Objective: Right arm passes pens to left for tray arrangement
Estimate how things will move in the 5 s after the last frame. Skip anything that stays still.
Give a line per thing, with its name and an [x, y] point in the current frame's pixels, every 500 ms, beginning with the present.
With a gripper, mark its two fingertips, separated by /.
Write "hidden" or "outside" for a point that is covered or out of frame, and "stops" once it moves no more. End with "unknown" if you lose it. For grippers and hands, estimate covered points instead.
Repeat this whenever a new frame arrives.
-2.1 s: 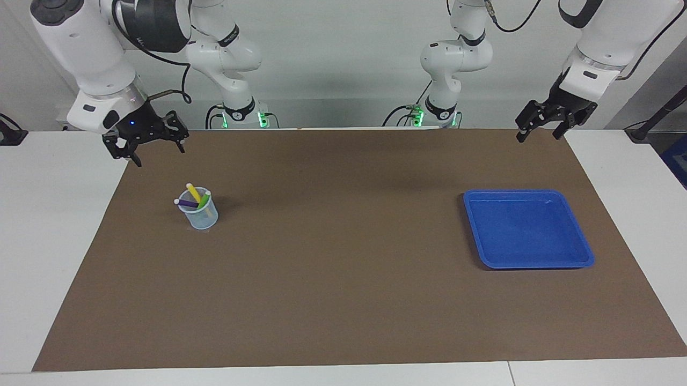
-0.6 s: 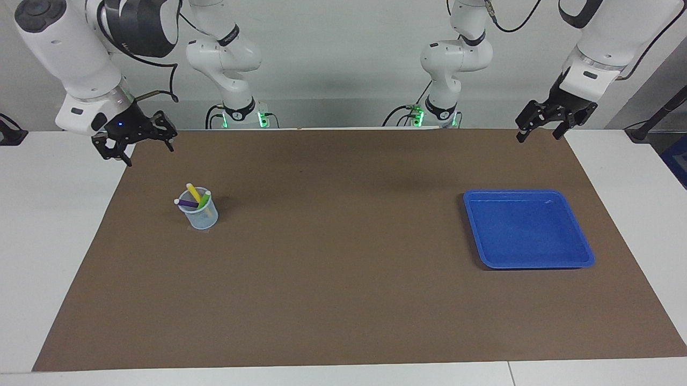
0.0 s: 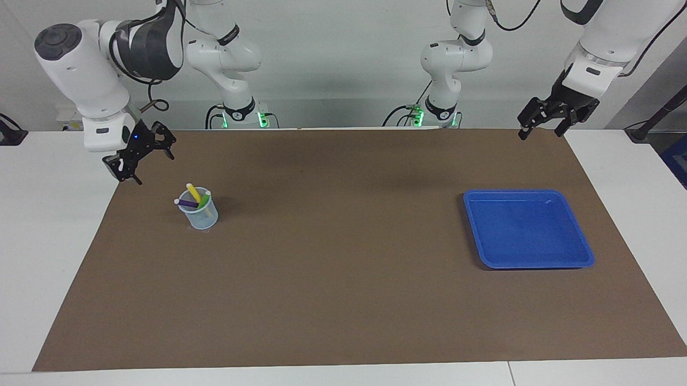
robot's left gripper: [523, 137]/[557, 133] [523, 137]/[557, 133] [522, 137]/[552, 132] [477, 137]/[497, 131] [426, 145]/[435, 136] [413, 152]/[411, 140] [394, 160]/[390, 149] [390, 161]/[387, 151] [393, 161]/[389, 151] [397, 161]/[391, 151] [401, 163]/[394, 152]
robot's right gripper: [142, 183]/[170, 159] [157, 198]/[173, 172] [172, 206]/[180, 186] [177, 208]/[185, 189] [178, 212]/[186, 193] [179, 210]/[186, 194] [179, 208]/[184, 197] [185, 205]/[187, 202] [187, 203]/[187, 203] [181, 207]/[188, 193] [177, 205]/[184, 191]

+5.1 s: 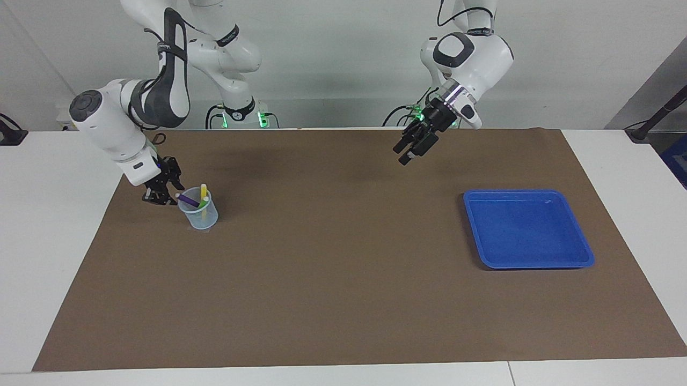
purple pen: [195, 204] [195, 204] [195, 204] [194, 201] [189, 189] [197, 173] [229, 159] [292, 164] [348, 156] [357, 152] [357, 152]
robot's left gripper: [402, 163]/[395, 153] [407, 164]/[399, 153] [409, 164]/[400, 153] [409, 164]/[400, 153] [413, 159]/[405, 145] [409, 156]/[401, 141] [410, 155]/[401, 139] [394, 152]/[385, 134] [375, 148]/[369, 132] [365, 157]/[360, 142] [361, 162]/[355, 147]
robot's right gripper: [175, 204]/[182, 190] [176, 204]/[183, 190] [178, 202]/[183, 191] [181, 199]/[183, 193] [176, 187]/[179, 182] [165, 164]/[168, 159] [220, 152]/[224, 146] [299, 155]/[304, 150] [340, 143]/[346, 138] stops

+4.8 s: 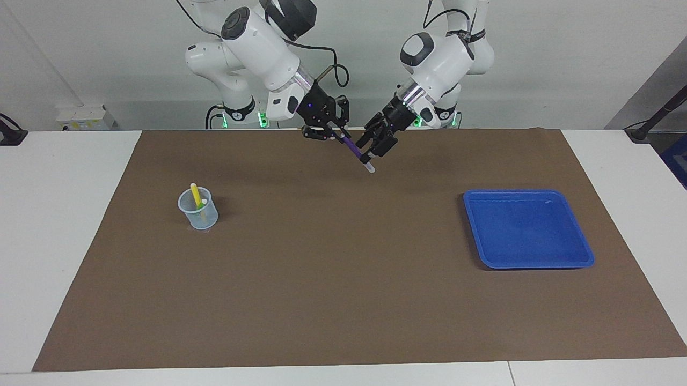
purple pen: [357, 152] [357, 152] [357, 152] [356, 152] [368, 152] [401, 154] [448, 161] [483, 173] [495, 191] [500, 211] [496, 223]
robot's left gripper: [362, 162]/[357, 147] [358, 161]/[354, 148] [353, 158]/[352, 155] [352, 158]/[351, 155] [352, 156]/[352, 153] [393, 156]/[396, 155] [441, 164]/[446, 163] [479, 170]/[485, 170] [492, 193]/[498, 192] [495, 210]/[500, 210] [491, 222]/[496, 222]
robot's right gripper: [343, 141]/[349, 137] [343, 141]/[348, 136] [343, 141]/[348, 137] [342, 141]/[348, 137] [325, 148]/[350, 129] [267, 156]/[298, 142] [200, 163]/[234, 153] [183, 176]/[213, 169] [187, 204]/[214, 190] [195, 204]/[211, 195] [198, 206]/[210, 199]

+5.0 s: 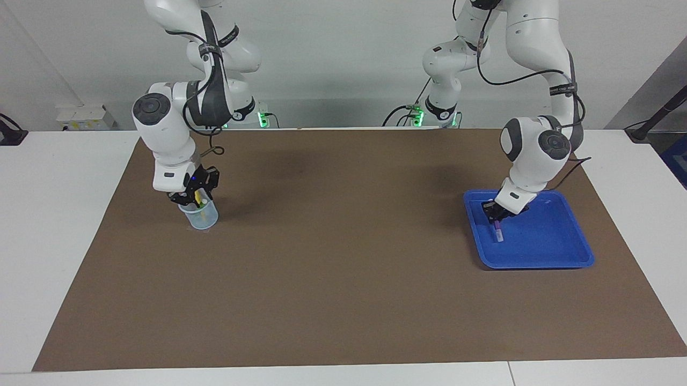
green pen: [200, 209] [200, 209] [200, 209] [199, 209] [196, 205] [187, 189] [209, 176] [269, 168] [323, 169] [342, 168] [359, 167]
robot's left gripper: [491, 222]/[496, 222] [488, 226]/[493, 226] [484, 227]/[497, 226] [485, 225]/[499, 225] [491, 218]/[505, 216] [482, 200]/[500, 197] [447, 193]/[459, 185] [448, 190]/[447, 174] [430, 192]/[421, 174] [407, 175]/[397, 155] [382, 171]/[371, 150]
robot's right gripper: [198, 206]/[210, 199] [198, 207]/[210, 199] [198, 207]/[207, 202] [197, 209]/[206, 204] [198, 209]/[203, 205] [181, 192]/[187, 189] [206, 178]/[213, 174] [262, 169]/[268, 167] [311, 169]/[316, 168] [347, 166]/[351, 166] [356, 161]/[359, 161]

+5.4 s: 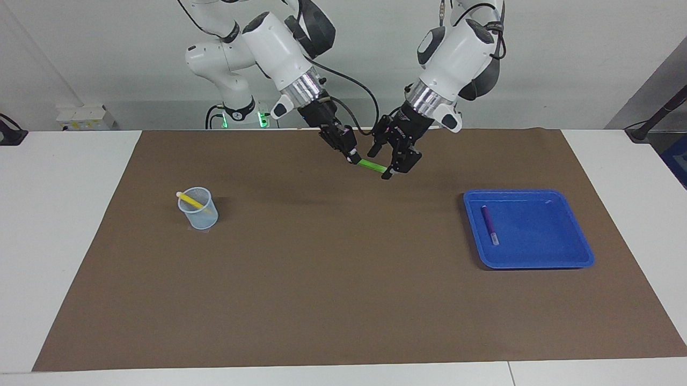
green pen: [374, 166] [373, 170] [371, 167] [368, 165] [368, 165] [369, 163] [376, 159] [408, 155] [448, 155] [503, 161] [532, 183]
robot's left gripper: [385, 178]/[371, 157] [385, 185]/[370, 166] [372, 181]/[360, 163] [367, 179]/[358, 164] [367, 170]/[365, 166] [367, 169]/[365, 165] [369, 165]/[368, 161] [398, 159]/[401, 156] [458, 157]/[463, 157] [503, 159]/[509, 159] [529, 182]/[535, 182]
robot's right gripper: [355, 161]/[358, 162] [352, 164]/[356, 164] [352, 162]/[356, 162] [352, 161]/[356, 161] [352, 160]/[356, 161] [352, 159]/[356, 159] [338, 157]/[356, 157] [275, 162]/[303, 157] [222, 171]/[252, 157] [195, 183]/[217, 161] [180, 194]/[192, 174]

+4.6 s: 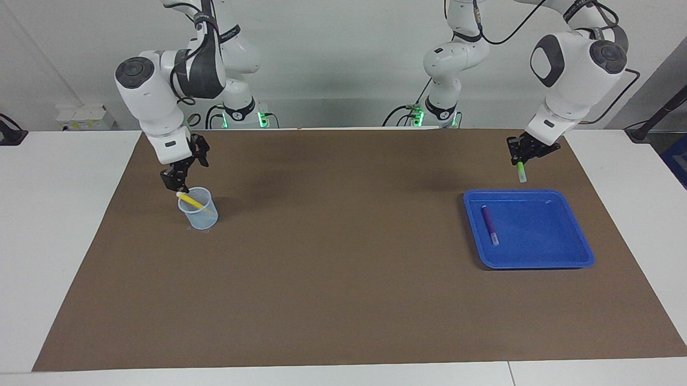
green pen: [520, 163] [536, 189] [534, 200] [524, 220] [519, 224] stops
yellow pen: [195, 204] [195, 204] [195, 204] [195, 204] [195, 204] [195, 203] [196, 198] [196, 189] [187, 167] [225, 159] [274, 164]
robot's left gripper: [514, 162]/[519, 162] [531, 189]/[537, 189] [528, 207]/[533, 207] [519, 221]/[524, 221] [514, 227]/[519, 226] [509, 228]/[524, 227] [512, 229]/[527, 228] [522, 221]/[546, 218] [505, 224]/[530, 216] [491, 219]/[513, 208] [464, 204]/[480, 188]
robot's right gripper: [187, 190]/[206, 166] [180, 194]/[191, 176] [176, 200]/[181, 189] [179, 199]/[183, 190] [180, 199]/[184, 191] [181, 198]/[183, 193] [183, 193]/[186, 188] [182, 181]/[185, 176] [171, 159]/[174, 154] [216, 151]/[220, 146] [277, 160]/[281, 155]

